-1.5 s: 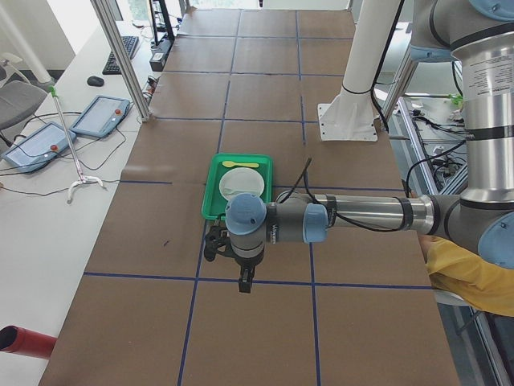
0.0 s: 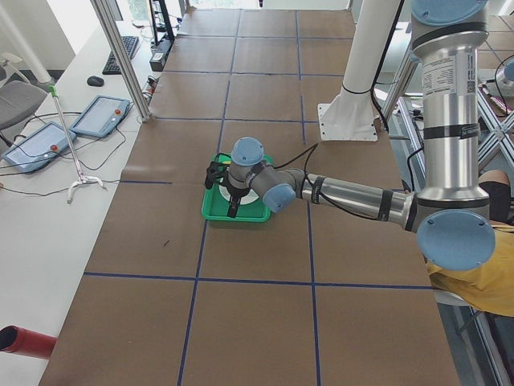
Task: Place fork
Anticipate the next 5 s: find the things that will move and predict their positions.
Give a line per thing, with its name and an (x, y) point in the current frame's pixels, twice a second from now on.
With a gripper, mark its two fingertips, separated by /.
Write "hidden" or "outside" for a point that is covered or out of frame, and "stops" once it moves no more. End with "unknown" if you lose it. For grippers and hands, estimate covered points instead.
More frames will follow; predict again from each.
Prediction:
pale plastic fork: (242, 192) (242, 192) (242, 192) (242, 192) (242, 192) (241, 192) (234, 198) (227, 203) (230, 205) (232, 207) (234, 209)
black robot gripper: (231, 217)/(233, 211) (235, 207)/(237, 200) (239, 198)/(241, 192) (243, 198)/(243, 191) (244, 196)/(245, 191) (245, 195)/(245, 192) (238, 200)/(239, 197) (232, 206)/(233, 202) (235, 209)/(235, 204) (237, 211)/(238, 206) (240, 215)/(241, 209)

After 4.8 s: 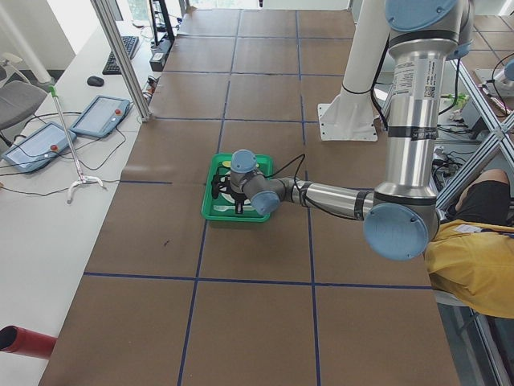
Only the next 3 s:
black robot gripper: (239, 213)/(239, 207) (243, 218)/(244, 212) (245, 228)/(246, 221) (237, 252)/(239, 246) (235, 264)/(237, 258) (235, 273)/(237, 266) (235, 281)/(236, 274)

